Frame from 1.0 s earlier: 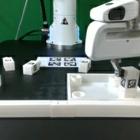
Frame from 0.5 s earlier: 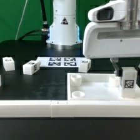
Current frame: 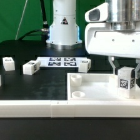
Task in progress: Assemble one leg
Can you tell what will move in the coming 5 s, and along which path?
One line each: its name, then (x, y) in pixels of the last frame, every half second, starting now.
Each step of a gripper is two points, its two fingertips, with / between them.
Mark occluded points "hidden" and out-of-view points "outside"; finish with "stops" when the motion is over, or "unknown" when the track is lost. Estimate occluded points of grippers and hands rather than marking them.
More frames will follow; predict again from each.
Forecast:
gripper: (121, 75)/(133, 77) (122, 74)/(131, 77) (127, 73)/(132, 77) (122, 71)/outside (120, 74)/outside (116, 76)/outside (123, 76)/(136, 75) (122, 76)/(135, 76) (123, 74)/(133, 78) (124, 73)/(130, 78) (124, 72)/(131, 80)

